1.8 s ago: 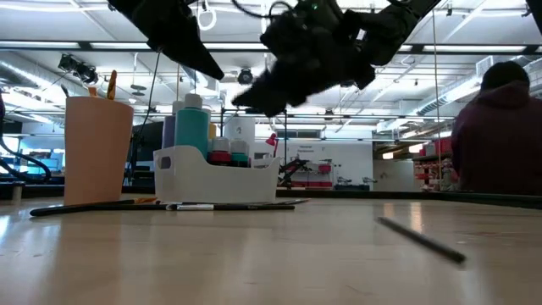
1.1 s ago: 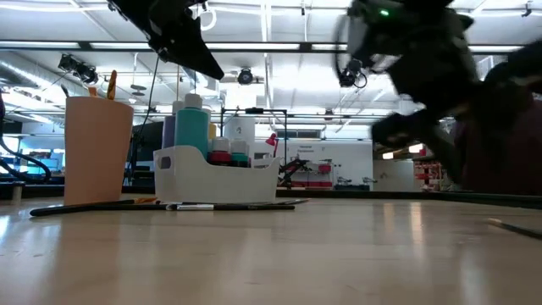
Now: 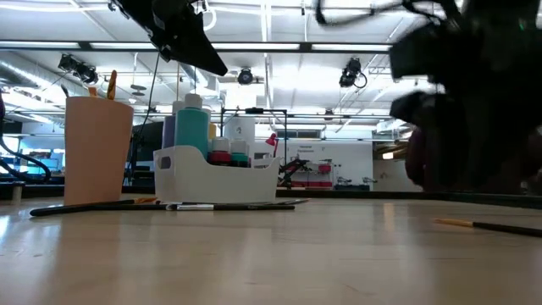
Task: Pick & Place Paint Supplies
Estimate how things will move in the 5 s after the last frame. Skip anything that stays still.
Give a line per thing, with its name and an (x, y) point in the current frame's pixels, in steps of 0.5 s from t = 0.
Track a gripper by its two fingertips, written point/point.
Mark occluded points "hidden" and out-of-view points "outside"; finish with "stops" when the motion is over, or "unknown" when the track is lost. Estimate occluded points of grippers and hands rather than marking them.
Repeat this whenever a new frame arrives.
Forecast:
long black paintbrush with gold ferrule: (495, 227) (495, 227) (495, 227) (495, 227) (495, 227) (495, 226) (487, 222) (468, 214) (453, 205) (444, 200) (404, 190)
robot's left gripper: (225, 73)/(226, 73) (226, 73)/(226, 73) (232, 65)/(232, 65) (234, 63)/(234, 62) (234, 63)/(234, 63) (234, 63)/(234, 62) (234, 63)/(234, 63) (235, 63)/(235, 63) (253, 97)/(253, 92) (298, 155)/(296, 144) (296, 159)/(297, 146)
robot's right gripper: (471, 188)/(445, 186) (463, 181)/(449, 187) (461, 213)/(452, 215) (446, 214)/(439, 216) (444, 225)/(437, 225) (443, 230)/(442, 229) (416, 210)/(416, 210) (379, 198)/(379, 198) (358, 184)/(358, 184) (349, 175)/(349, 175) (306, 153)/(306, 153)

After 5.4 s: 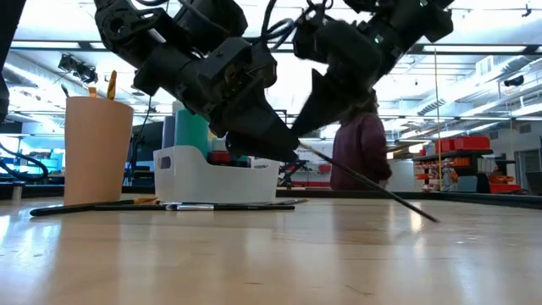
long black paintbrush with gold ferrule: (366, 180) (341, 169) (327, 162) (306, 140) (217, 44) (164, 21) (135, 34) (111, 59) (96, 97) (97, 139) (97, 140)
robot's left gripper: (296, 161)/(298, 148) (309, 141)/(314, 127) (310, 138)/(311, 136) (301, 129)/(301, 128) (222, 40)/(222, 39) (168, 21)/(168, 20) (140, 16)/(139, 15) (111, 25)/(111, 24) (103, 86)/(100, 85) (100, 106)/(98, 105) (97, 106)/(93, 105)
robot's right gripper: (292, 137)/(292, 137) (279, 109)/(279, 109) (276, 106)/(276, 106) (276, 91)/(277, 93) (293, 53)/(294, 58) (295, 66)/(296, 69) (288, 65)/(291, 68) (284, 58)/(287, 62) stops

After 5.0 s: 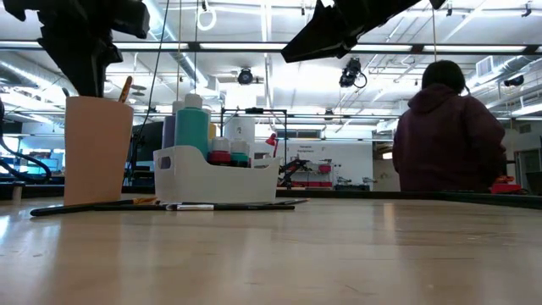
thin black paintbrush: (274, 203) (274, 203) (274, 203) (274, 203) (274, 203) (274, 203) (276, 202) (285, 200) (297, 203) (298, 189) (290, 159)
black paintbrush with silver ferrule: (252, 205) (252, 205) (252, 205) (252, 205) (252, 205) (252, 205) (253, 205) (255, 205) (259, 205) (265, 206) (266, 206)
robot's left gripper: (97, 106)/(93, 105) (119, 100)/(113, 100) (177, 20)/(178, 17) (184, 5)/(188, 1) (189, 9)/(193, 7) (189, 10)/(192, 8) (188, 10)/(192, 8) (187, 13)/(190, 10) (187, 13)/(189, 10) (187, 13)/(190, 9) (197, 30)/(200, 22)
robot's right gripper: (283, 56)/(285, 60) (282, 58)/(285, 62) (283, 62)/(287, 67) (313, 132)/(317, 130) (308, 170)/(305, 167) (299, 192)/(298, 191) (307, 207)/(305, 206) (316, 211)/(315, 211) (317, 214)/(316, 214) (317, 191)/(316, 191) (313, 172)/(313, 172)

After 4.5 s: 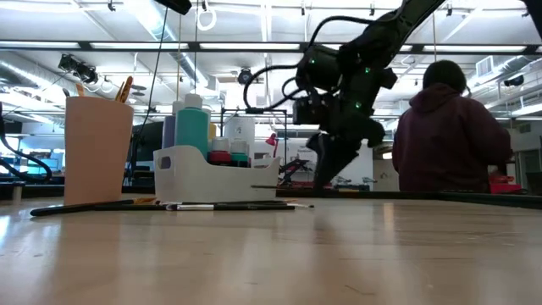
thin black paintbrush: (298, 188) (290, 157) (262, 91) (251, 68) (225, 46) (196, 22) (168, 19) (149, 41) (137, 77) (128, 111) (120, 125)
robot's left gripper: (187, 13)/(190, 9) (198, 33)/(201, 25) (219, 70)/(224, 57) (232, 85)/(237, 73) (235, 81)/(235, 79) (219, 60)/(219, 59) (186, 13)/(186, 13) (164, 58)/(164, 58) (148, 86)/(148, 85) (146, 89)/(148, 86) (152, 50)/(153, 46)
robot's right gripper: (318, 190)/(317, 190) (310, 167)/(310, 167) (276, 89)/(275, 88) (259, 65)/(258, 64) (252, 60)/(252, 59) (267, 58)/(267, 57) (273, 45)/(273, 45) (266, 34)/(266, 34) stops

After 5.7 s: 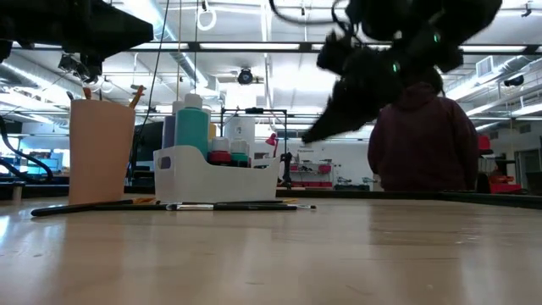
black paintbrush with silver ferrule: (266, 206) (265, 191) (265, 177) (264, 163) (242, 113) (219, 63) (201, 25) (201, 30) (200, 37) (175, 33) (148, 42)
robot's left gripper: (153, 34)/(152, 27) (153, 34)/(152, 26) (153, 34)/(152, 26) (155, 15)/(153, 7) outside (193, 29)/(191, 1) (218, 42)/(216, 12) (237, 49)/(237, 23) (235, 35)/(234, 30) (216, 27)/(216, 24) (176, 15)/(176, 13)
robot's right gripper: (304, 138)/(304, 141) (312, 209)/(311, 207) (310, 213)/(309, 212) (306, 166)/(306, 166) (267, 64)/(267, 64) (245, 13)/(245, 13) (243, 21)/(243, 21) (244, 25)/(244, 25) (242, 17)/(241, 13) outside (259, 27)/(259, 24)

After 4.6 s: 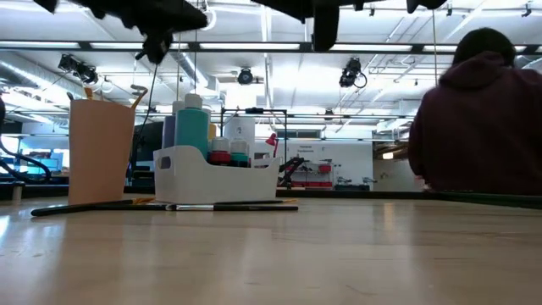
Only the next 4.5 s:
black paintbrush with silver ferrule: (169, 31) (142, 45) (119, 112) hidden hidden hidden hidden hidden hidden hidden
robot's left gripper: (206, 22)/(206, 20) (169, 36)/(169, 35) (147, 80)/(149, 78) (149, 73)/(151, 70) (156, 49)/(157, 44) (162, 34)/(163, 28) (163, 24)/(164, 18) stops
robot's right gripper: outside (260, 27)/(260, 25) (261, 23)/(260, 21) (266, 57)/(266, 56) (294, 138)/(294, 134) (296, 180)/(296, 179) (293, 187)/(293, 186) (287, 206)/(286, 204) (305, 210)/(304, 210) (306, 210)/(306, 210)

